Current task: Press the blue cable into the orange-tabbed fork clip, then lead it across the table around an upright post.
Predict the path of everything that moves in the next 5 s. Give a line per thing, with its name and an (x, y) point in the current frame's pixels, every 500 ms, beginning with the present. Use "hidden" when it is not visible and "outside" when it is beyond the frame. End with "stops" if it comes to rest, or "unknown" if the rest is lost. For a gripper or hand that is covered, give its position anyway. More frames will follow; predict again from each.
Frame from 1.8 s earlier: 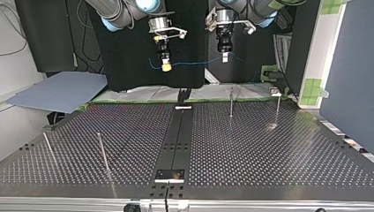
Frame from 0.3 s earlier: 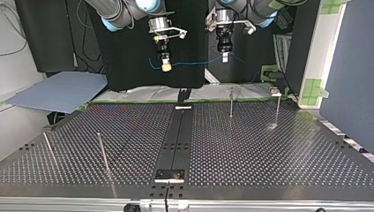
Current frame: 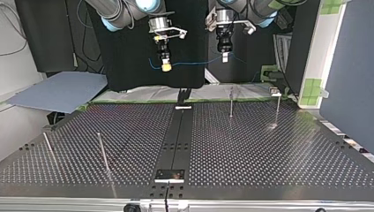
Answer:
blue cable: (210, 62) (210, 62) (210, 62) (210, 62) (210, 62) (210, 60) (211, 60) (212, 61) (213, 59) (216, 65) (217, 68)
robot's left gripper: (225, 61) (225, 61) (225, 61) (225, 61) (225, 61) (225, 59) (225, 59) (225, 59) (226, 58) (233, 56) (232, 65)
robot's right gripper: (167, 67) (167, 67) (167, 67) (167, 67) (167, 67) (167, 67) (167, 67) (173, 69) (172, 64) (178, 76) (183, 79)

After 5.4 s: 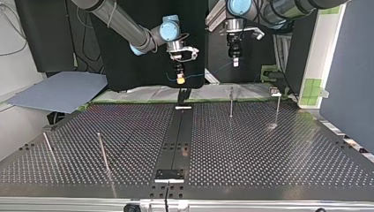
blue cable: (218, 70) (220, 74) (221, 80) (221, 82) (220, 84) (220, 86) (219, 88) (218, 89) (218, 91) (217, 93) (216, 96)
robot's left gripper: (236, 65) (240, 69) (241, 77) (238, 80) (238, 82) (241, 86) (241, 90) (242, 93) (242, 95) (244, 98) (246, 100)
robot's right gripper: (182, 80) (182, 82) (183, 89) (182, 92) (182, 90) (183, 91) (183, 92) (180, 93) (177, 95) (175, 100) (171, 104)

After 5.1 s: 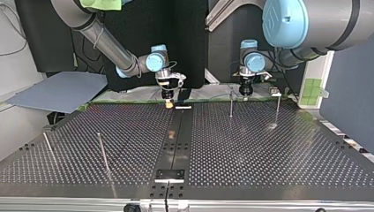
robot's left gripper: (246, 100) (245, 99) (245, 91) (242, 83) (240, 82) (240, 83) (237, 83) (236, 83) (236, 83) (231, 83) (227, 89)

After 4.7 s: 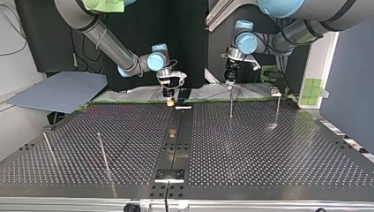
blue cable: (212, 95) (212, 95) (212, 95) (212, 95) (211, 97) (211, 98) (211, 98) (211, 97) (210, 99) (208, 105) (206, 111)
robot's left gripper: (229, 86) (227, 90) (226, 93) (223, 93) (220, 95) (221, 98) (222, 99) (223, 98) (222, 98) (218, 102) (217, 112)
robot's right gripper: (171, 102) (171, 102) (172, 102) (172, 101) (173, 101) (173, 101) (173, 100) (173, 100) (172, 105) (171, 113) (169, 121)

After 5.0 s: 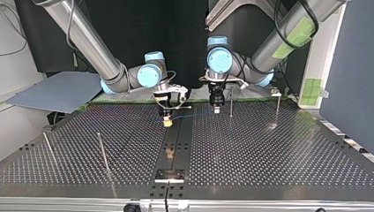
blue cable: (206, 111) (202, 118) (196, 127) (186, 134) (176, 139) (168, 144) (159, 143) (156, 152) (151, 152) (146, 149) (144, 146)
robot's left gripper: (217, 112) (214, 124) (211, 134) (201, 143) (187, 153) (174, 156) (158, 154) (148, 170) (145, 165) (137, 161) (132, 157)
robot's right gripper: (169, 121) (164, 133) (152, 148) (135, 153) (117, 157) (105, 158) (88, 161) (80, 162) (74, 162) (61, 163) (50, 164)

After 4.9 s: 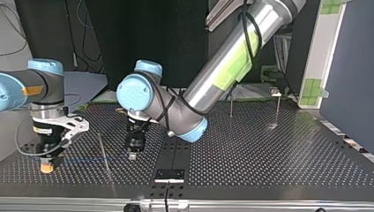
blue cable: (143, 146) (148, 143) (152, 139) (158, 134) (165, 130) (170, 127) (171, 126) stops
robot's left gripper: (133, 158) (131, 156) (133, 150) (134, 149) (135, 148) (139, 147) (141, 146) (142, 146) stops
robot's right gripper: (52, 164) (51, 161) (61, 154) (75, 145) (84, 136) (91, 127) (95, 118) (103, 108) (107, 101) (104, 96) (99, 92)

